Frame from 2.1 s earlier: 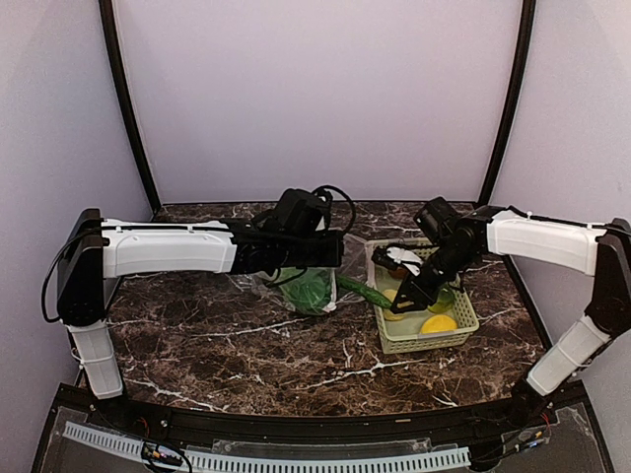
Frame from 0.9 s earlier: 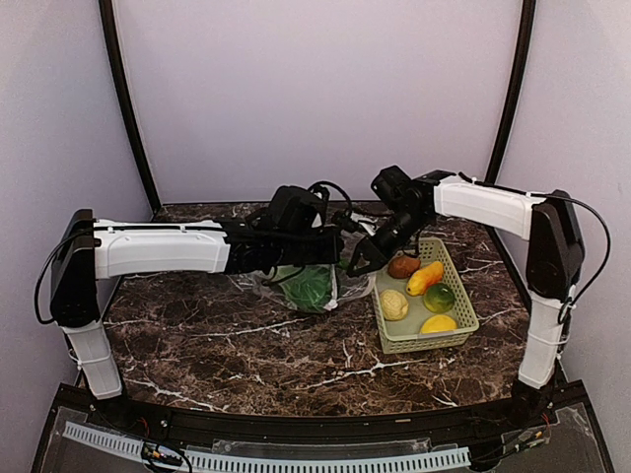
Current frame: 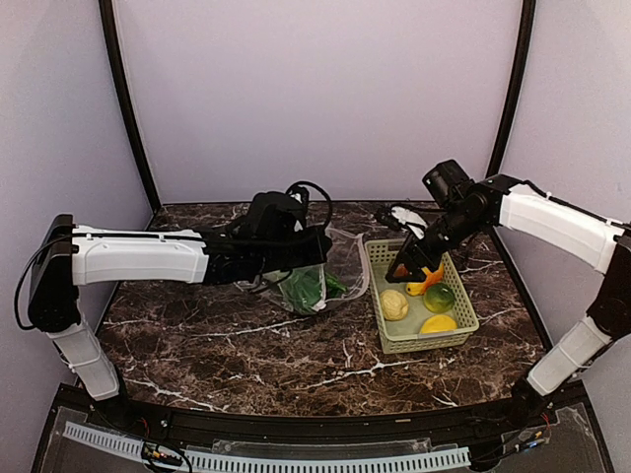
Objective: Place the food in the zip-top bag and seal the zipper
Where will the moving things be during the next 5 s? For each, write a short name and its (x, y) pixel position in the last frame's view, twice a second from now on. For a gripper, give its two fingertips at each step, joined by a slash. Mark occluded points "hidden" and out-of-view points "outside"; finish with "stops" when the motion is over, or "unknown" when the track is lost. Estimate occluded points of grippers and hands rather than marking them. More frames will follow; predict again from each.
clear zip-top bag: (306, 273) (306, 272) (306, 280) (307, 281) (311, 280) (316, 269) (322, 271) (317, 277) (323, 270) (330, 277) (326, 274)
green cucumber: (325, 281) (319, 281) (314, 290) (316, 292) (322, 293) (335, 279) (340, 278) (330, 288) (335, 283) (339, 294) (336, 292)
pale yellow cabbage: (393, 305) (393, 305) (392, 299) (392, 293) (386, 254) (359, 258) (341, 258) (310, 289) (313, 284) (313, 294) (308, 296)
green and white bok choy: (297, 286) (292, 285) (291, 293) (292, 294) (295, 295) (302, 285) (308, 287) (301, 294) (307, 294) (319, 305) (319, 308)
robot's left gripper: (330, 243)/(330, 243) (322, 242)/(322, 242) (315, 252)/(315, 252) (315, 259)/(315, 259) (323, 260)/(323, 260) (340, 230)/(340, 230) (343, 232)/(343, 232) (304, 238)/(304, 238) (320, 224)/(320, 224) (322, 233)/(322, 233) (308, 224)/(308, 224)
robot's right gripper: (389, 278)/(399, 259) (400, 299)/(411, 279) (390, 308)/(398, 293) (393, 305)/(400, 291) (386, 264)/(387, 246) (359, 261)/(363, 246) (337, 260)/(351, 236) (380, 216)/(396, 183) (426, 261)/(433, 250) (430, 278)/(431, 260) (427, 290)/(426, 272)

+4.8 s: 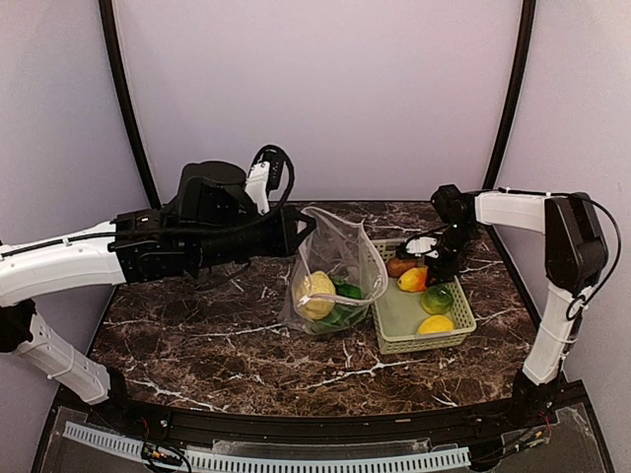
clear zip-top bag: (333, 273) (320, 280) (319, 292) (319, 287) (329, 284) (324, 289) (317, 282) (316, 282) (315, 282) (322, 265) (323, 255)
green cucumber: (342, 292) (331, 296) (331, 304) (337, 298) (350, 294) hidden hidden hidden hidden (339, 260) (332, 264)
pale yellow cabbage: (315, 295) (304, 300) (310, 309) (316, 303) (333, 301) (321, 312) (308, 305) (307, 305) (306, 305) (320, 294) (322, 286)
orange-yellow mango: (418, 279) (407, 276) (393, 260) (372, 278) (366, 266) (346, 286) (332, 280) (331, 280) (329, 281) (326, 265) (313, 260)
green and white bok choy: (325, 308) (312, 308) (308, 309) (304, 301) (317, 298) (304, 305) (293, 298) (293, 298) (291, 298) (304, 290) (307, 286)
robot's left gripper: (313, 223)/(313, 223) (303, 233)/(303, 233) (317, 249)/(317, 249) (337, 245)/(337, 245) (346, 241)/(346, 241) (328, 250)/(329, 250) (311, 244)/(311, 244) (311, 244)/(311, 244) (309, 244)/(310, 244) (308, 246)/(309, 246) (300, 221)/(300, 221)
robot's right gripper: (428, 285)/(428, 265) (428, 287)/(427, 274) (407, 273)/(405, 258) (388, 292)/(389, 283) (372, 278)/(378, 271) (364, 258)/(372, 251) (382, 278)/(390, 271) (365, 280)/(371, 275) (359, 277)/(362, 275) (354, 260)/(354, 260) (357, 238)/(357, 238)

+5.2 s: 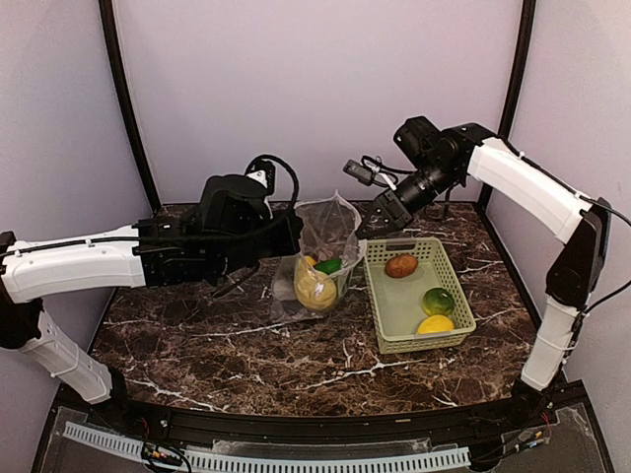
clear zip-top bag: (318, 258) (328, 272) (319, 279) (319, 280) (319, 281) (319, 281) (322, 280) (327, 279) (329, 276) (326, 275) (323, 275)
green cucumber: (327, 266) (338, 278) (328, 287) (327, 288) (327, 289) (327, 289) (330, 289) (334, 289) (337, 286) hidden hidden
pale yellow cabbage: (315, 288) (325, 300) (308, 306) (307, 308) (307, 308) (307, 308) (310, 307) (315, 306) (319, 302) (319, 300) (314, 300)
orange-yellow mango: (307, 266) (312, 268) (314, 267) (314, 268) (314, 268) (314, 268) (316, 268) (319, 269) (321, 266) (321, 265) (317, 264)
brown potato: (401, 266) (401, 266) (401, 266) (400, 266) (397, 266) (393, 268) (388, 261) (383, 249) (366, 255) (350, 270) (341, 283)
robot's left gripper: (300, 222)/(300, 222) (311, 243)/(312, 243) (315, 251)/(315, 251) (316, 254)/(317, 254) (316, 255)/(316, 255) (316, 255)/(316, 255) (316, 254)/(316, 254) (326, 249)/(326, 249) (332, 247)/(332, 247) (337, 247)/(337, 247) (319, 242)/(320, 242)
robot's right gripper: (359, 236)/(359, 236) (382, 230)/(385, 227) (419, 265)/(423, 256) (412, 267)/(416, 251) (406, 275)/(408, 258) (399, 279)/(402, 262) (405, 264)/(408, 250) (400, 248)/(397, 232) (370, 277)/(373, 264) (347, 260)/(358, 244) (374, 257)/(388, 232)

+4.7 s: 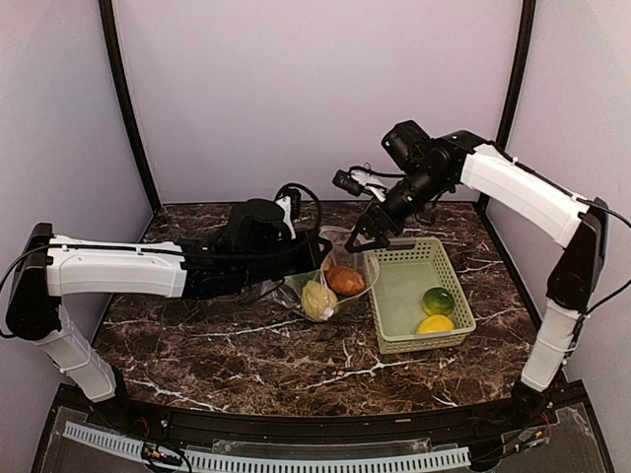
clear zip-top bag: (324, 275) (322, 275) (319, 257) (317, 247) (314, 257) (311, 273) (309, 282) (306, 285) stops
green cucumber: hidden hidden (332, 264) (330, 259) (328, 268) (327, 282) (324, 289) (320, 292) stops
pale yellow cabbage: (318, 300) (311, 300) (317, 286) (316, 279) (313, 283) (313, 298) (310, 310) (304, 312) stops
orange-yellow mango: (319, 265) (315, 263) hidden (317, 248) hidden hidden hidden hidden hidden hidden hidden
brown potato: (344, 281) (338, 284) (330, 259) (315, 249) (299, 256) (294, 268) stops
green and white bok choy: (304, 287) (301, 288) (299, 276) (303, 273) (298, 285) (289, 296) (284, 297) stops
robot's left gripper: (330, 246)/(330, 246) (319, 242)/(320, 242) (319, 242)/(319, 242) (303, 228)/(303, 228) (296, 199)/(297, 199) (305, 234)/(305, 234) (301, 241)/(301, 241) stops
robot's right gripper: (348, 250)/(359, 232) (373, 273)/(385, 257) (366, 268)/(366, 268) (354, 225)/(354, 225) (351, 222)/(352, 220) (381, 238)/(385, 229) (425, 275)/(431, 263) (432, 291)/(441, 274) (431, 300)/(443, 281) (429, 306)/(441, 286) (430, 311)/(442, 291)

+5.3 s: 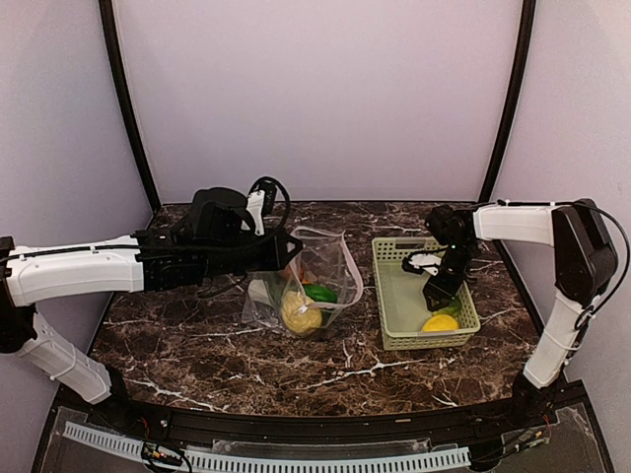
round green citrus: (446, 305) (432, 297) (419, 289) (419, 290) (421, 279) (395, 250) (352, 242) (327, 271) (316, 279) (315, 288) (309, 292)
robot's left gripper: (300, 245)/(300, 245) (304, 246)/(304, 246) (303, 249)/(303, 249) (304, 249)/(304, 249) (304, 249)/(304, 249) (305, 249)/(305, 249) (306, 244)/(306, 244) (306, 241)/(306, 241) (299, 236)/(299, 236) (300, 237)/(301, 237) (280, 249)/(280, 249)
robot's right gripper: (431, 308)/(441, 293) (406, 285)/(417, 273) (405, 275)/(421, 257) (412, 292)/(428, 274) (417, 293)/(430, 278) (402, 260)/(412, 243) (357, 255)/(358, 233) (335, 270)/(341, 243) (344, 259)/(349, 226) (428, 272)/(435, 247) (437, 296)/(440, 272)

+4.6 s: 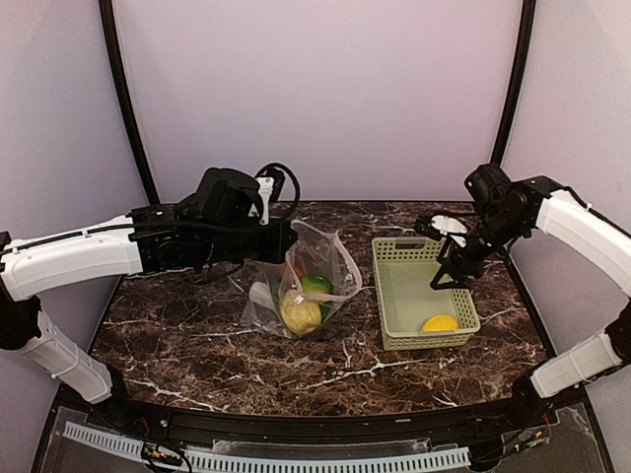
clear zip-top bag: (302, 282) (293, 286) (289, 288) (290, 289) (291, 289) (292, 290) (293, 290) (296, 275) (298, 271) (298, 281) (299, 279)
pale yellow cabbage: (301, 312) (291, 316) (285, 319) (286, 320) (287, 321) (288, 321) (288, 320) (287, 307) (285, 301) (284, 310) (292, 308)
brown potato: (291, 271) (288, 272) (286, 273) (287, 275) (288, 277) (289, 278) (290, 278) (298, 266) (304, 263) stops
round green citrus: (315, 290) (307, 293) (302, 295) (303, 296) (304, 297) (305, 298) (305, 298) (307, 285) (309, 284) (310, 295) (314, 289)
yellow lemon: (440, 327) (440, 327) (440, 327) (439, 328) (438, 329) (436, 328) (427, 308) (404, 262) (380, 231) (357, 253) (337, 273)
robot's left gripper: (295, 236)/(295, 236) (279, 247)/(279, 247) (282, 246)/(282, 246) (283, 248)/(283, 248) (285, 250)/(285, 250) (288, 251)/(288, 251) (289, 251)/(289, 251) (288, 227)/(288, 227) (290, 233)/(290, 233) (297, 236)/(297, 236) (296, 234)/(297, 234)
robot's right gripper: (433, 286)/(439, 261) (438, 298)/(441, 274) (446, 314)/(448, 291) (446, 328)/(446, 311) (445, 335)/(444, 318) (442, 335)/(442, 321) (433, 310)/(434, 297) (412, 279)/(413, 267) (391, 232)/(386, 220) (374, 254)/(369, 245) (342, 277)/(342, 264)

